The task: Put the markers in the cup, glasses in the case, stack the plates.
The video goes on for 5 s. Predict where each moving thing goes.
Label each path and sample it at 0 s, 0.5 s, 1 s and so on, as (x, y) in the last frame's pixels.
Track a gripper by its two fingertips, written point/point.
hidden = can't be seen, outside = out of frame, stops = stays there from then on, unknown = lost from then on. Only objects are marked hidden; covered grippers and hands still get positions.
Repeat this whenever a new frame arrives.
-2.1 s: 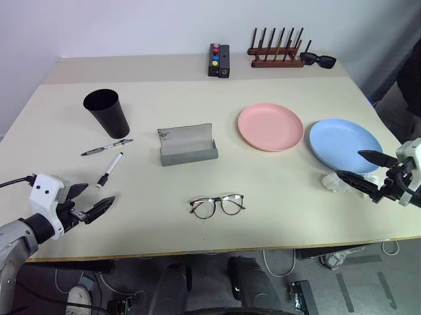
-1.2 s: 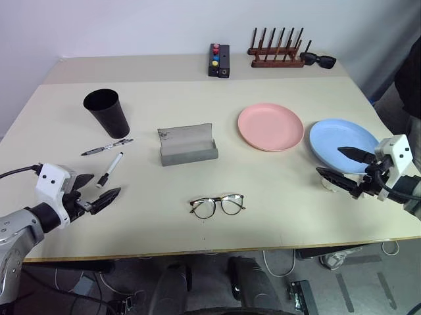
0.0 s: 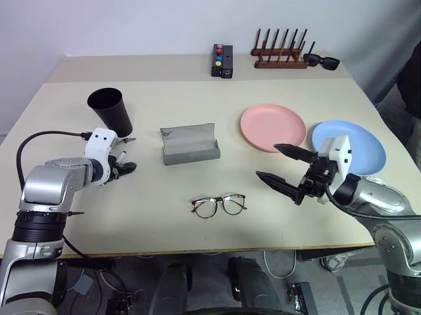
white marker with black cap: (112, 169) (132, 158) (104, 46) (96, 65) (101, 82) hidden (112, 117) (112, 117) (112, 117) hidden hidden
black and clear pen: (107, 147) (107, 147) (107, 147) (107, 147) (107, 147) (107, 147) (107, 147) (107, 147) (107, 150) (122, 148) (131, 123)
left gripper: (118, 158)/(137, 165) (137, 152)/(139, 154) (101, 34)/(107, 35) (92, 53)/(97, 53) (95, 70)/(103, 70) (92, 72)/(112, 71) (101, 93)/(125, 104) (100, 125)/(122, 142) (106, 145)/(119, 154) (130, 144)/(135, 147) (137, 114)/(140, 117)
right gripper: (274, 146)/(256, 172) (269, 146)/(251, 173) (219, 104)/(198, 138) (210, 86)/(184, 113) (205, 84)/(178, 108) (204, 85)/(177, 109) (203, 87)/(177, 112) (202, 89)/(177, 114) (204, 90)/(179, 115) (202, 96)/(179, 123) (194, 103)/(174, 133)

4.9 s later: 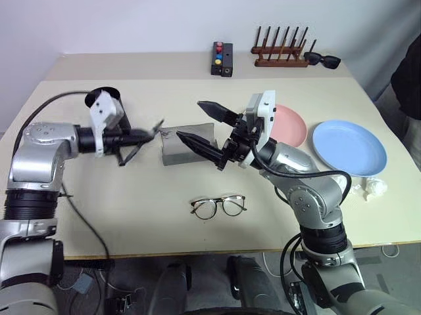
black and clear pen: (142, 142) (85, 46) (89, 66) (102, 89) (116, 112) hidden (116, 112) stops
gray glasses case: (189, 145) (189, 145) (189, 145) (189, 145) (189, 145) (189, 145) (189, 145) (189, 147) (189, 156) (187, 165) (187, 167)
left gripper: (151, 134)/(153, 137) (82, 35)/(88, 36) (85, 58)/(91, 57) (84, 61)/(100, 61) (83, 64)/(109, 66) (116, 55)/(141, 64) (179, 136)/(189, 162) (178, 159)/(186, 177) (178, 171)/(183, 179) (175, 180)/(180, 189) (180, 159)/(184, 177)
right gripper: (197, 102)/(176, 132) (184, 107)/(163, 139) (185, 104)/(161, 133) (187, 102)/(163, 130) (189, 100)/(164, 128) (205, 100)/(182, 129) (237, 124)/(218, 154) (236, 132)/(217, 162) (237, 141)/(220, 172) (236, 144)/(219, 175) (236, 146)/(220, 177)

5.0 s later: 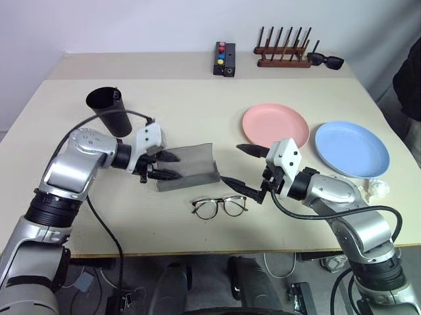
gray glasses case: (187, 167) (187, 167) (187, 167) (187, 167) (187, 167) (187, 167) (187, 167) (187, 167) (187, 169) (187, 173) (188, 176)
clear-lens eyeglasses: (218, 206) (218, 206) (218, 206) (220, 205) (223, 204) (220, 184) (195, 162) (185, 171) (185, 177) (186, 179) hidden
left gripper: (180, 159)/(184, 177) (214, 190)/(212, 210) (223, 191)/(220, 209) (224, 192)/(222, 210) (227, 197)/(226, 205) (223, 180)/(223, 185) (199, 159)/(198, 163) (189, 171)/(190, 175) (189, 167)/(189, 181) (193, 136)/(197, 152) (189, 151)/(191, 163)
right gripper: (236, 146)/(220, 177) (255, 165)/(241, 194) (261, 179)/(247, 211) (259, 177)/(246, 209) (259, 176)/(246, 209) (260, 176)/(248, 208) (259, 175)/(246, 207) (258, 175)/(246, 208) (255, 177)/(244, 209) (255, 175)/(243, 208) (255, 171)/(243, 204)

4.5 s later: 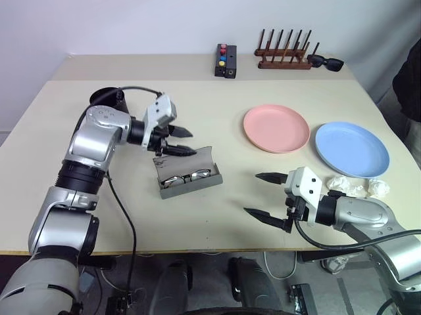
blue plate: (349, 148) (349, 148) (349, 148) (349, 148) (349, 148) (349, 148) (350, 148) (355, 147) (357, 113) (282, 117) (276, 126)
left gripper: (193, 136)/(197, 152) (189, 151)/(191, 163) (185, 167)/(186, 173) (184, 176)/(185, 179) (192, 175)/(193, 178) (201, 173)/(201, 176) (206, 171)/(206, 174) (209, 169)/(209, 171) (208, 169)/(208, 171) (207, 159)/(207, 161) (207, 157)/(208, 159)
right gripper: (255, 175)/(243, 208) (255, 171)/(243, 204) (254, 168)/(242, 200) (257, 163)/(244, 195) (271, 153)/(258, 183) (285, 143)/(271, 171) (311, 138)/(297, 160) (333, 152)/(326, 159) (332, 129)/(328, 133) (272, 133)/(268, 137) (282, 125)/(270, 147)

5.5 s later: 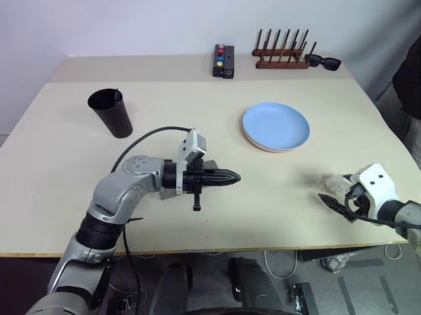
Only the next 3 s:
crumpled white tissue: (342, 185) (345, 177) (294, 119) (274, 129) stops
crumpled white tissue: hidden hidden hidden (376, 187) (367, 180) (330, 154) (292, 127)
left gripper: (241, 176)/(241, 179) (239, 178)/(239, 180) (230, 160)/(230, 162) (229, 160)/(229, 163) (240, 164)/(240, 167) (234, 159)/(234, 162) (229, 154)/(229, 157)
right gripper: (343, 175)/(318, 194) (341, 177)/(337, 180) (294, 118)/(288, 123) (307, 127)/(288, 139) (363, 162)/(342, 167) (328, 144)/(315, 148) (292, 126)/(288, 129)

